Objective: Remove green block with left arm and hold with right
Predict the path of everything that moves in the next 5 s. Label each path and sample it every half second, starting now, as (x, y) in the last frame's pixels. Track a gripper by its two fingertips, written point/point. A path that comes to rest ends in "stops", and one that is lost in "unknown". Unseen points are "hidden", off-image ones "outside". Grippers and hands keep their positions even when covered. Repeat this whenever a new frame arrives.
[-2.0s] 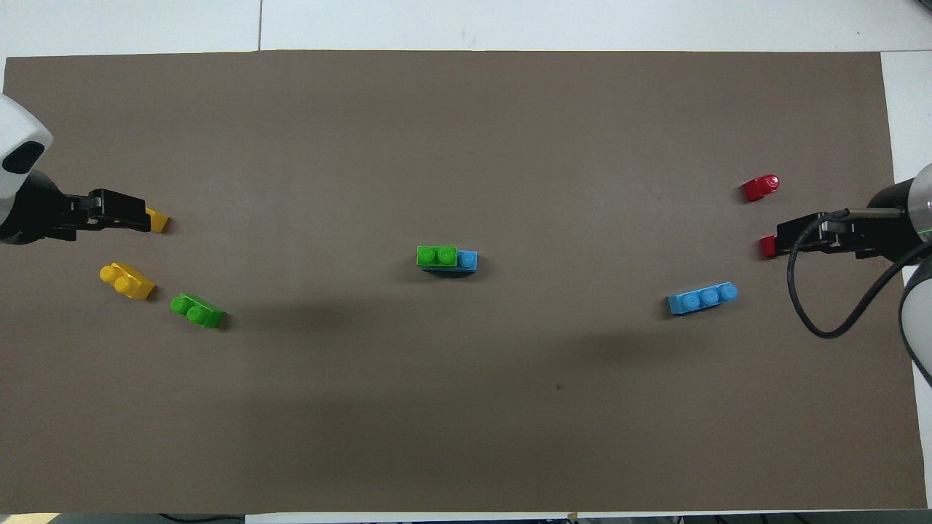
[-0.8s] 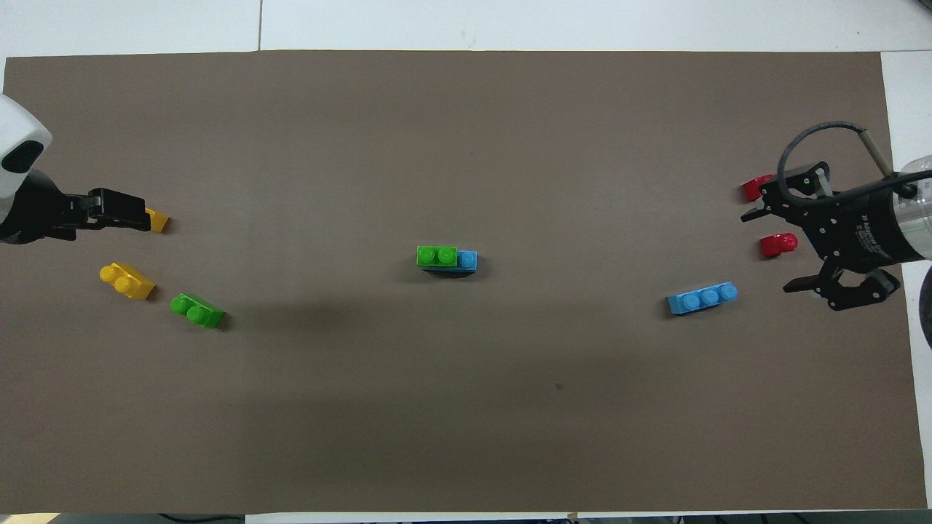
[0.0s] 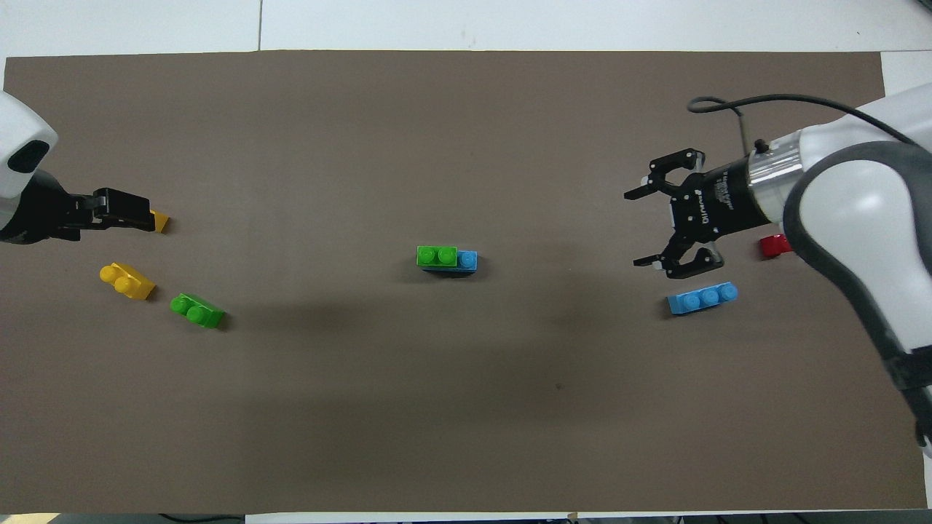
robot's left gripper: (147, 221)/(76, 231) (212, 221)/(146, 250) (300, 238)/(257, 293) (357, 254)/(346, 317) (380, 241)/(382, 300) (397, 225)/(404, 281) (414, 231)/(422, 284) (419, 228)/(428, 280) (421, 230)/(429, 282) (427, 251)/(430, 271) (426, 251)/(429, 271)
robot's right gripper: (638, 260)/(628, 199) (577, 262)/(569, 204) (539, 265)/(534, 210) (520, 269)/(517, 216) (488, 278)/(487, 226) (475, 288)/(474, 238) (467, 291)/(469, 241) (459, 277)/(459, 258) stops

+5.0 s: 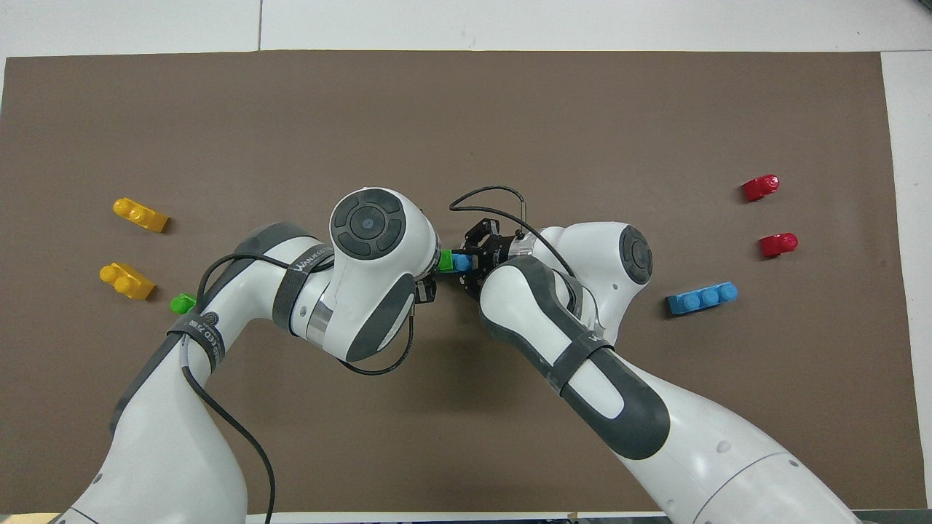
green block: (434, 259) (416, 258) (348, 248) (268, 249) (222, 253) (223, 248) stops
long blue block: (444, 263) (444, 263) (497, 234) (628, 211) (680, 216) stops
robot's left gripper: (426, 251)/(429, 271) (408, 248)/(410, 270) (347, 238)/(344, 261) (252, 234)/(242, 254) (222, 240)/(211, 258) (222, 232)/(212, 249) (223, 230)/(213, 247) (227, 223)/(205, 254) (200, 189)/(157, 229) (163, 186)/(97, 203) (134, 223)/(58, 228)
robot's right gripper: (456, 272)/(456, 253) (455, 272)/(456, 253) (483, 250)/(483, 231) (664, 211)/(661, 190) (687, 224)/(682, 205) (689, 225)/(685, 207) (690, 230)/(687, 212) (698, 233)/(691, 194) (739, 225)/(726, 170) (777, 222)/(736, 175) (842, 235)/(779, 213)

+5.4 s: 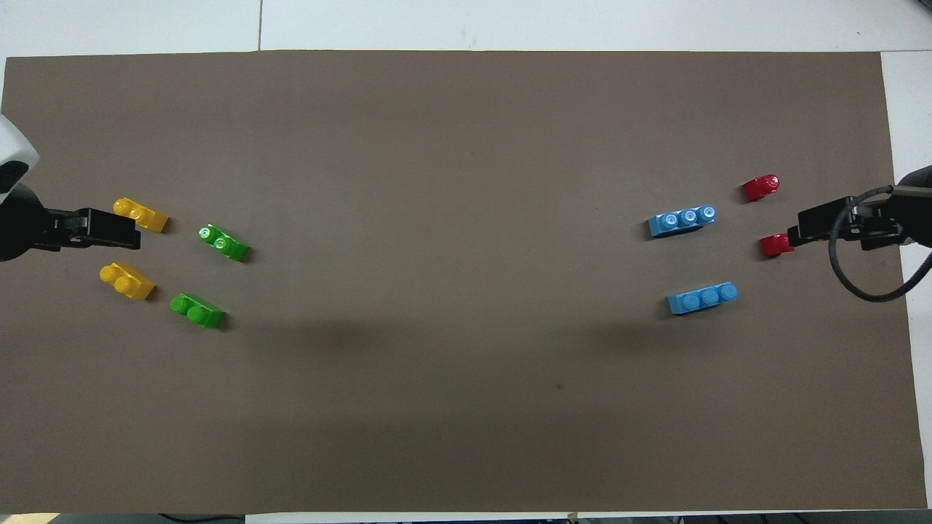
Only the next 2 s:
robot's right gripper: (862, 241)/(793, 237) (877, 227)/(802, 227) (883, 226)/(805, 229) (893, 226)/(813, 231) (896, 226)/(815, 231)

